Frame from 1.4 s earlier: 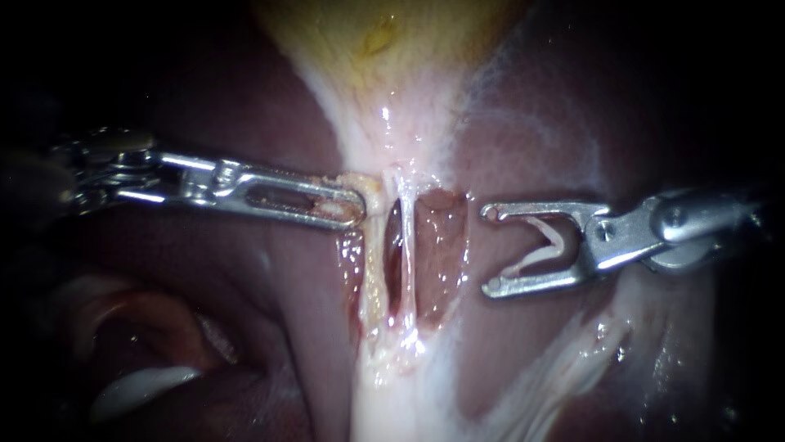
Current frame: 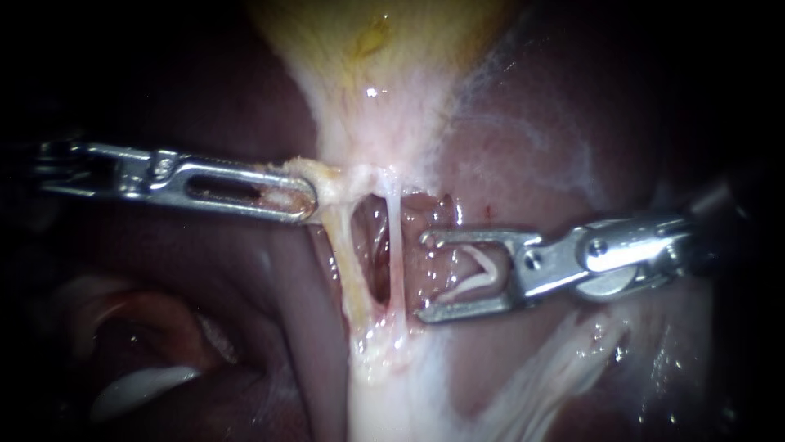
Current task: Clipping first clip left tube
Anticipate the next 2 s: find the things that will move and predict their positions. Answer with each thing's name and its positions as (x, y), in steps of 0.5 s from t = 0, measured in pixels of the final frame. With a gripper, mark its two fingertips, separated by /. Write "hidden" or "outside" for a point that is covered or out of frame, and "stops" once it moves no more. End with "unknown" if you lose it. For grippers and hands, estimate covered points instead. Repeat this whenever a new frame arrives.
white surgical clip: (466, 273) (411, 285) (379, 299) (361, 317) (349, 320)
right gripper: (422, 238)/(417, 316) (372, 255)/(368, 327) (342, 267)/(339, 339) (320, 291)/(321, 354) (311, 310)/(309, 339)

